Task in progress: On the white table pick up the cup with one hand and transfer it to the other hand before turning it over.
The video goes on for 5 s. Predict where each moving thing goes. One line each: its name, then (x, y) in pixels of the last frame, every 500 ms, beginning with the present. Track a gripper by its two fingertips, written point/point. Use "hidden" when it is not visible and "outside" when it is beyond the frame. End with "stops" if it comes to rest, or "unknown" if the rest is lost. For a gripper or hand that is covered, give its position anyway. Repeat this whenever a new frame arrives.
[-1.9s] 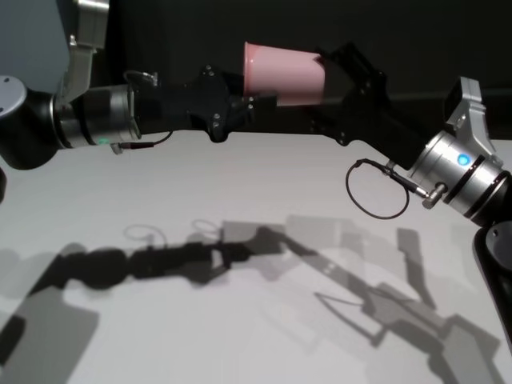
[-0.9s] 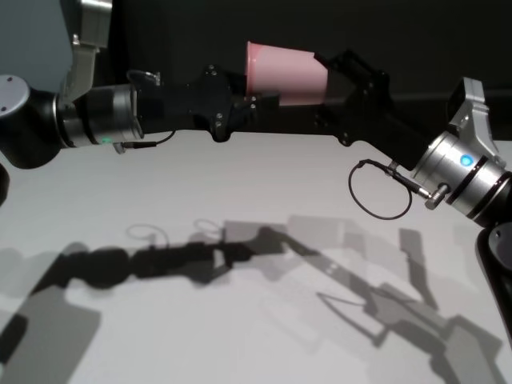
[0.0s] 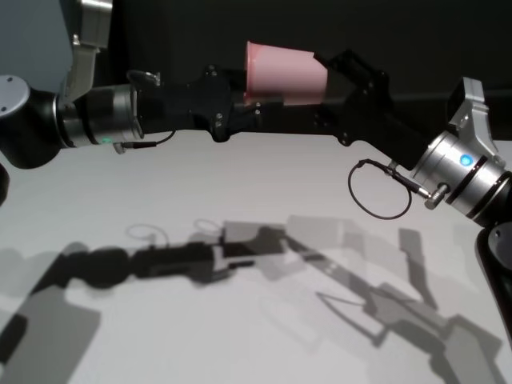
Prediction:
robot's left gripper: (281, 80)/(284, 94) (282, 71)/(288, 103) (280, 64)/(289, 110) (277, 62)/(287, 113) (266, 66)/(277, 117) (243, 69)/(257, 118) (208, 69)/(229, 115) (172, 84)/(201, 125) (148, 117)/(181, 152) (136, 147)/(172, 177) (136, 160)/(171, 189)

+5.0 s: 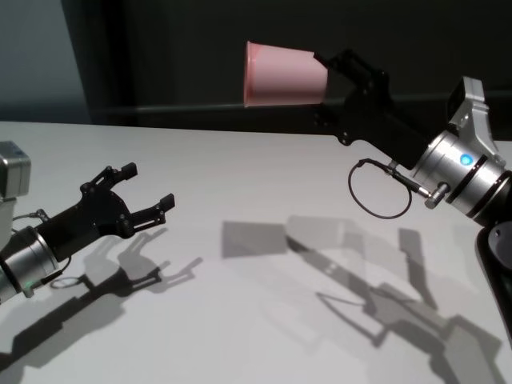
pink cup: (284, 75) (283, 75) (282, 75) (290, 76) (311, 77) (332, 93) (346, 116) (339, 135) (332, 158) (328, 181) (324, 207)
robot's left gripper: (136, 160)/(171, 189) (141, 168)/(176, 198) (146, 172)/(180, 202) stops
robot's right gripper: (312, 56)/(300, 96) (312, 56)/(300, 96) (312, 56)/(300, 96) (317, 57)/(304, 97) (338, 59)/(326, 99) (362, 70)/(357, 106) (369, 88)/(377, 120) (357, 105)/(375, 130) (343, 124)/(368, 143) (333, 148)/(361, 161) (325, 174)/(356, 180)

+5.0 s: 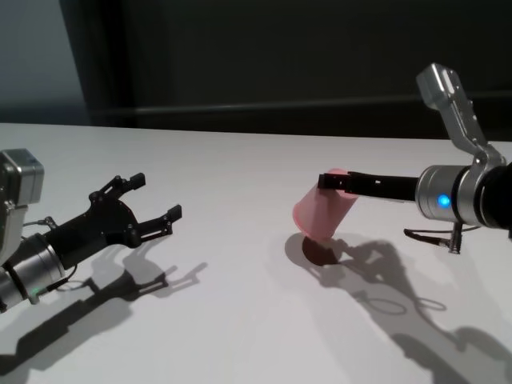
pink cup: (324, 207) (321, 212) (310, 221) (299, 229) (291, 235) (289, 237) (287, 239) (287, 241) (291, 243) stops
robot's right gripper: (325, 174)/(356, 180) (321, 187)/(353, 190) (309, 196)/(341, 197) (296, 204)/(328, 203) (285, 211)/(317, 209) (279, 216)/(311, 213) (280, 218)/(312, 215) (278, 217)/(314, 214) (275, 217)/(318, 213) (273, 207)/(316, 205) (278, 168)/(320, 176)

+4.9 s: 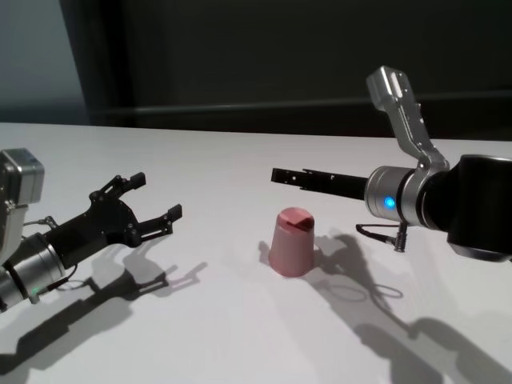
robot's right gripper: (276, 177)/(318, 183) (298, 137)/(338, 153) (331, 120)/(370, 139) (349, 119)/(390, 135) (349, 120)/(390, 136) (348, 120)/(389, 137) (348, 120)/(389, 137) (348, 120)/(388, 137) (348, 120)/(388, 137) (359, 125)/(396, 148) (389, 135)/(419, 165)

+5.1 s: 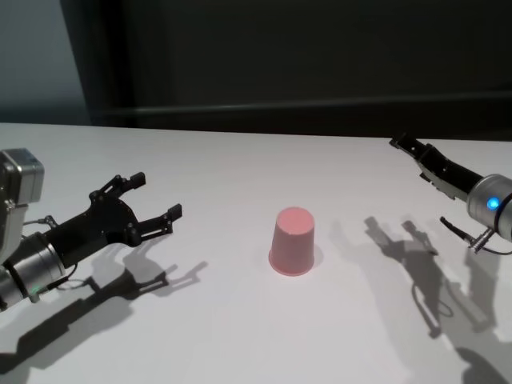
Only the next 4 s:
robot's right gripper: (394, 136)/(423, 167) (408, 145)/(434, 178) (402, 163)/(431, 192) (388, 176)/(421, 199) (378, 180)/(414, 199) (374, 184)/(412, 200) stops

